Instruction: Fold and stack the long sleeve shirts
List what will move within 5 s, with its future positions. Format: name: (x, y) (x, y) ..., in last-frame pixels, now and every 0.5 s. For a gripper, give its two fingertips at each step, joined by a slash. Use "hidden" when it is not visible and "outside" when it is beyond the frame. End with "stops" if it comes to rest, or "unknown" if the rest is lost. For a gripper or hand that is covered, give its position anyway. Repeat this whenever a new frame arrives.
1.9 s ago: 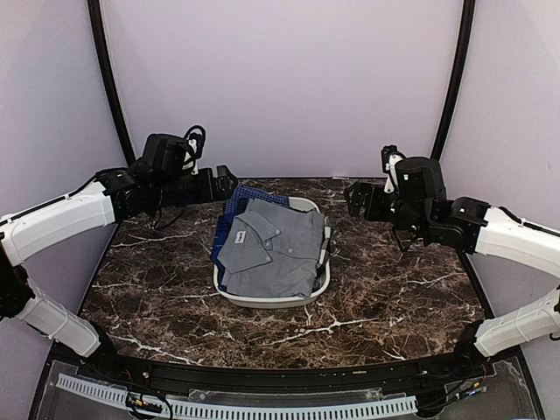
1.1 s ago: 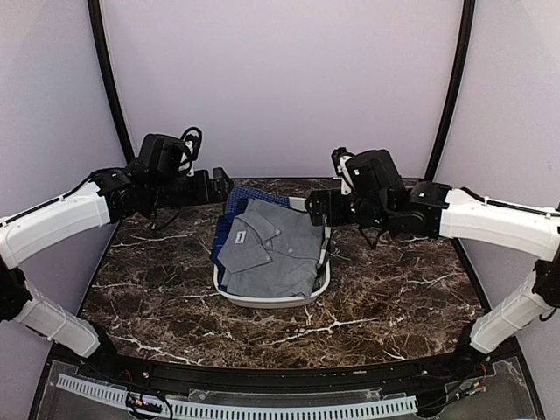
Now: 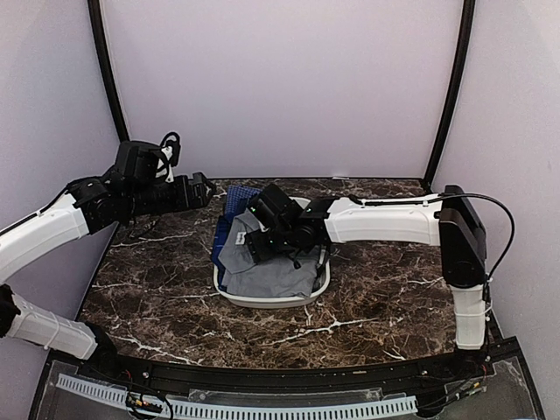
grey long sleeve shirt: (273, 250) (274, 249) (291, 223) (385, 152) (409, 199) (402, 274) (403, 278) (403, 278) (403, 278) (401, 280) (362, 274)
white laundry basket: (271, 255) (271, 255) (271, 255) (271, 255) (271, 255) (271, 255) (271, 255) (236, 246) (193, 231) (163, 220) (150, 214)
dark blue plaid shirt: (265, 249) (265, 249) (265, 249) (265, 249) (265, 249) (265, 249) (265, 249) (230, 239) (185, 223) (156, 210) (144, 204)
robot's left gripper: (182, 196)/(215, 189) (187, 199)/(218, 191) (194, 201)/(225, 193) (216, 211)/(245, 203) (275, 221)/(304, 215) (341, 246)/(374, 248) (336, 250)/(370, 250) (298, 243)/(331, 239) (247, 226)/(278, 221) (199, 227)/(227, 221) (221, 216)/(247, 211)
robot's right gripper: (251, 249)/(274, 240) (268, 234)/(269, 234) (300, 169)/(301, 169) (393, 75)/(394, 75) (409, 98)/(411, 98) (403, 206)/(404, 206) (402, 225)/(403, 225) (391, 227)/(392, 227) (384, 229)/(385, 229) (371, 238)/(372, 238) (318, 207)/(319, 207)

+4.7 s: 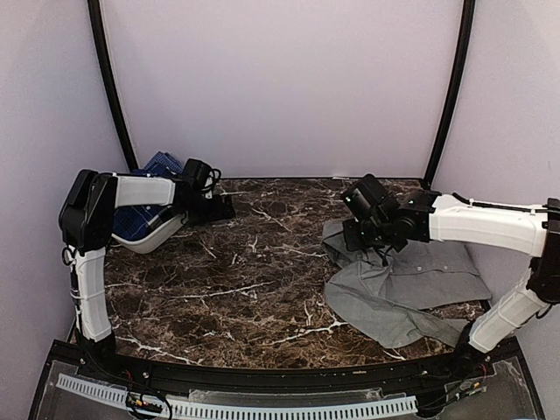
grey long sleeve shirt: (400, 281) (328, 268) (256, 255) (240, 259) (247, 264) (247, 264) (247, 264) (247, 264) (247, 263) (253, 249) (283, 209)
robot's left gripper: (209, 221)/(236, 215) (215, 210)/(239, 206) (184, 171)/(207, 164) (204, 206)/(229, 201) (217, 247)/(246, 247) (230, 238)/(255, 240) (239, 231)/(263, 235) (233, 233)/(254, 236) (242, 239)/(252, 241) (241, 219)/(241, 219) (208, 145)/(209, 145)
robot's right gripper: (355, 233)/(355, 233) (268, 180)/(269, 180) (270, 133)/(271, 133) (313, 209)/(335, 206) (303, 269)/(329, 264) (307, 277)/(333, 275) (304, 277)/(330, 274) (293, 268)/(322, 266) (300, 273)/(319, 271) (336, 245)/(336, 245) (363, 157)/(363, 157)

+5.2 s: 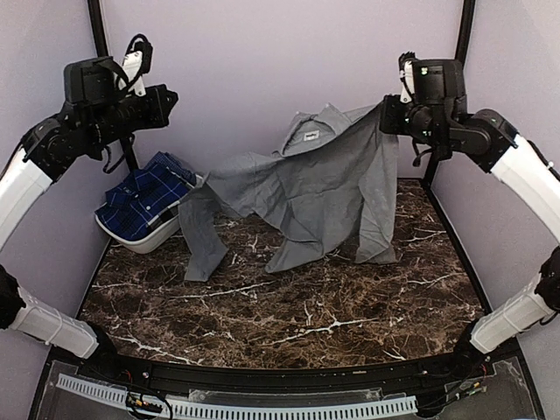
grey long sleeve shirt: (306, 187) (432, 188) (382, 211) (361, 218) (361, 217) (354, 207) (342, 190) (334, 164) (310, 233) (303, 267) (303, 270)
robot's left gripper: (177, 97)/(177, 97) (144, 37)/(145, 37) (259, 197)/(270, 197) (290, 220)/(301, 222) (302, 250)/(316, 256) (308, 239)/(310, 239) (257, 139)/(257, 139) (215, 71)/(216, 71) (237, 140)/(238, 140) (233, 189)/(255, 186) (277, 237)/(299, 236)
robot's right gripper: (390, 107)/(390, 107) (440, 43)/(441, 43) (380, 85)/(381, 85) (374, 86)/(374, 86) (375, 87)/(375, 87) (380, 95)/(380, 95) (424, 91)/(424, 91) (455, 52)/(456, 52) (374, 143)/(375, 143) (356, 196)/(381, 196) (363, 255)/(380, 259)

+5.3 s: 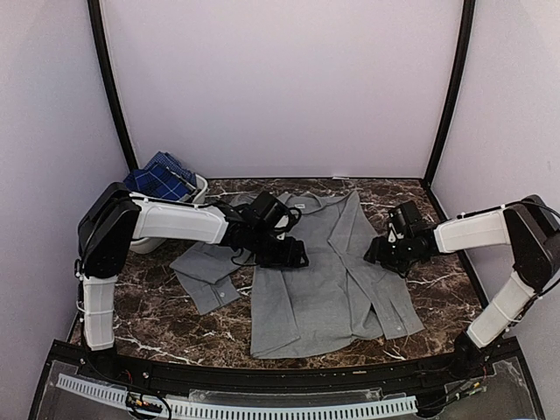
grey long sleeve shirt: (303, 270) (299, 272) (295, 274) (293, 275) (293, 275) (303, 273) (322, 268) (325, 267) stops
robot's left gripper: (285, 264)/(307, 263) (273, 270)/(295, 271) (242, 277)/(262, 277) (227, 268)/(246, 266) (259, 255)/(277, 253) (277, 282)/(295, 281) (304, 294)/(323, 295) (266, 293)/(287, 293) (236, 290)/(256, 289) (203, 281)/(222, 280) (185, 283)/(200, 281)
robot's right gripper: (366, 256)/(383, 263) (381, 241)/(400, 253) (402, 234)/(421, 247) (399, 220)/(420, 229) (331, 222)/(346, 223) (338, 232)/(351, 234) (362, 226)/(378, 228) (363, 226)/(380, 227) (363, 226)/(380, 227) (347, 221)/(366, 220) (310, 269)/(330, 265)

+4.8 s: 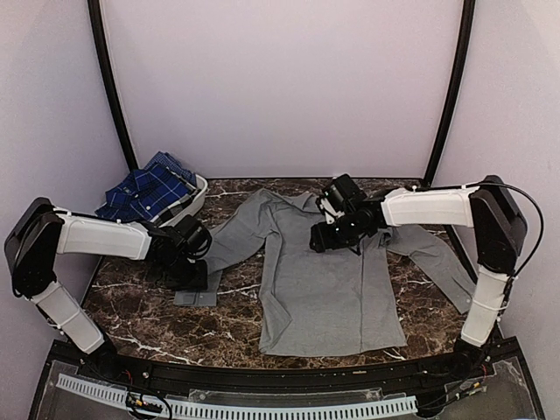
robot's left gripper: (189, 286)/(206, 285) (171, 276)/(184, 272) (155, 276)/(167, 270) (149, 278)/(161, 272) (151, 279)/(163, 273) (153, 274)/(164, 267) (146, 278)/(159, 270) (132, 294)/(148, 282) (137, 291)/(150, 280) (142, 280)/(143, 280) (134, 270)/(147, 262)
robot's right gripper: (312, 246)/(332, 242) (324, 282)/(344, 278) (338, 284)/(359, 279) (300, 309)/(319, 299) (263, 316)/(281, 303) (296, 326)/(312, 314) (307, 330)/(321, 321) (309, 326)/(310, 325) (283, 319)/(283, 319) (269, 327)/(269, 327) (266, 329)/(268, 327)

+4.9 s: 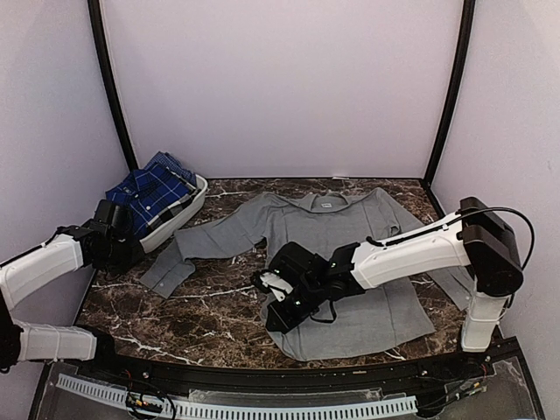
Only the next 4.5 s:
grey long sleeve shirt: (333, 267) (333, 267) (333, 267) (331, 265) (327, 261) (324, 260) (327, 264) (331, 268) (329, 278) (327, 289)
robot's left gripper: (133, 262)/(141, 257) (139, 283)/(159, 272) (151, 273)/(161, 269) (149, 230)/(150, 230) (139, 162)/(140, 162) (139, 152)/(140, 151) (153, 145)/(153, 145) (207, 159)/(208, 158) (292, 259)/(292, 259) (261, 296)/(262, 295)
robot's right gripper: (267, 329)/(269, 328) (261, 326)/(268, 322) (253, 310)/(266, 303) (277, 282)/(291, 277) (278, 287)/(290, 284) (234, 329)/(245, 324) (219, 290)/(231, 285) (304, 218)/(314, 218) (324, 236)/(333, 235) (326, 254)/(336, 254)

